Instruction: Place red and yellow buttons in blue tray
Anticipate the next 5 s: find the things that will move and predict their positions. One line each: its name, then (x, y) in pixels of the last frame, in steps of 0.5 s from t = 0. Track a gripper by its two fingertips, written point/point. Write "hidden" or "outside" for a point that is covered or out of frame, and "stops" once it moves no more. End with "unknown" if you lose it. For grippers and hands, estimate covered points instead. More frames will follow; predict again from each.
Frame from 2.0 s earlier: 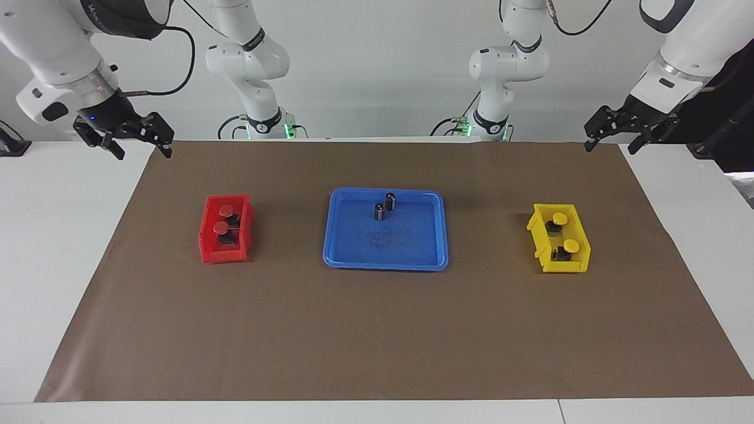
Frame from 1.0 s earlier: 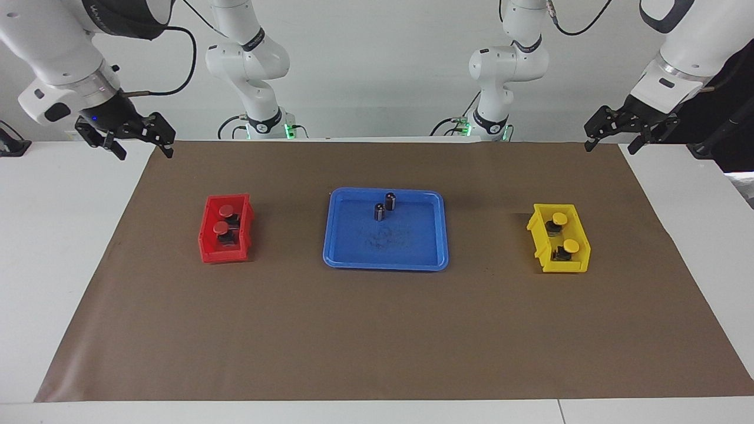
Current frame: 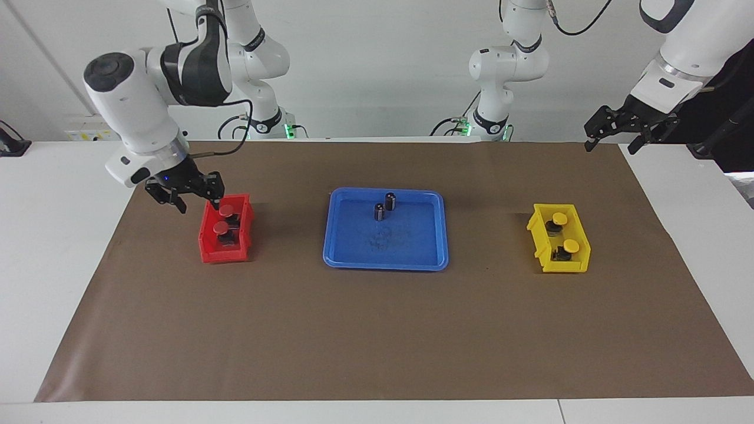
red button: (224, 233) (224, 233) (224, 233) (224, 233) (235, 230) (299, 227) (356, 225) (374, 237) stops
robot's left gripper: (591, 148)/(631, 151) (591, 148)/(631, 151) (589, 148)/(630, 151) (591, 148)/(631, 150) (588, 148)/(629, 151) (589, 147)/(629, 149) (589, 147)/(629, 149) (586, 155)/(625, 156) (573, 211)/(599, 210) (560, 250)/(583, 249) (566, 251)/(589, 250)
robot's right gripper: (185, 211)/(216, 209) (204, 229)/(231, 227) (209, 232)/(233, 230) (214, 231)/(235, 230) (214, 226)/(229, 225) (244, 217)/(261, 215) (354, 223)/(370, 223) (370, 236)/(385, 237) (365, 236)/(391, 236) (256, 226)/(294, 226) (203, 209)/(236, 208)

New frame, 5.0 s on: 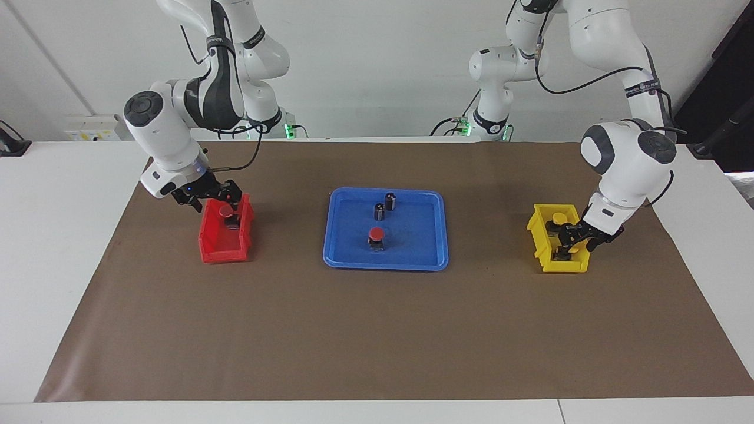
red button: (230, 217) (230, 217) (230, 217) (229, 217) (224, 215) (224, 214) (246, 219) (273, 221) (307, 226) (331, 229) (346, 231)
yellow button: (567, 250) (567, 250) (567, 250) (568, 238) (527, 222) (425, 236) (406, 247) stops
robot's left gripper: (566, 251)/(589, 250) (564, 251)/(587, 250) (556, 251)/(575, 250) (566, 243)/(580, 243) (516, 223)/(530, 222) (410, 235)/(424, 235) (398, 251)/(411, 250) (395, 251)/(418, 249) (418, 235)/(446, 232) (499, 228)/(534, 224) (576, 196)/(613, 197)
robot's right gripper: (202, 210)/(235, 209) (214, 213)/(239, 210) (215, 215)/(236, 212) (218, 216)/(237, 213) (220, 216)/(234, 214) (205, 210)/(221, 207) (244, 217)/(259, 215) (262, 219)/(278, 218) (300, 221)/(315, 220) (328, 232)/(342, 232) (340, 229)/(354, 228)

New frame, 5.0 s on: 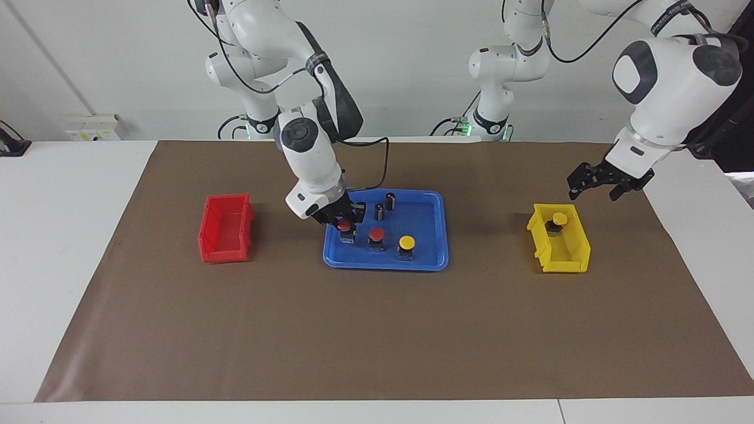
yellow button: (556, 224) (556, 224) (556, 224) (556, 224) (556, 224) (556, 224) (551, 221) (507, 222) (446, 229) (428, 234) (423, 237)
robot's left gripper: (574, 198)/(612, 198) (578, 217)/(615, 216) (562, 229)/(588, 228) (549, 220)/(573, 220) (551, 221)/(573, 220) (551, 223)/(567, 222) (571, 212)/(585, 212) (495, 218)/(510, 218) (435, 228)/(449, 229) (420, 234)/(434, 235) (417, 238)/(431, 238)
robot's right gripper: (340, 229)/(354, 228) (340, 232)/(354, 232) (341, 234)/(363, 233) (309, 229)/(343, 229) (223, 188)/(263, 193) (146, 157)/(189, 160) (130, 156)/(172, 158) (133, 152)/(175, 154) (145, 154)/(188, 154) (151, 154)/(194, 154) (151, 154)/(194, 154)

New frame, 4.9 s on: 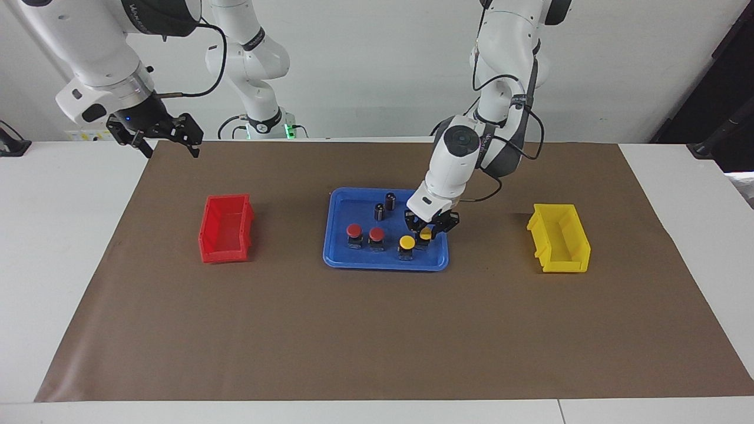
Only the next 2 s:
robot's left gripper: (417, 238)/(431, 238) (415, 237)/(435, 238) (424, 212)/(450, 212) (507, 190)/(543, 190) (574, 156)/(613, 158)

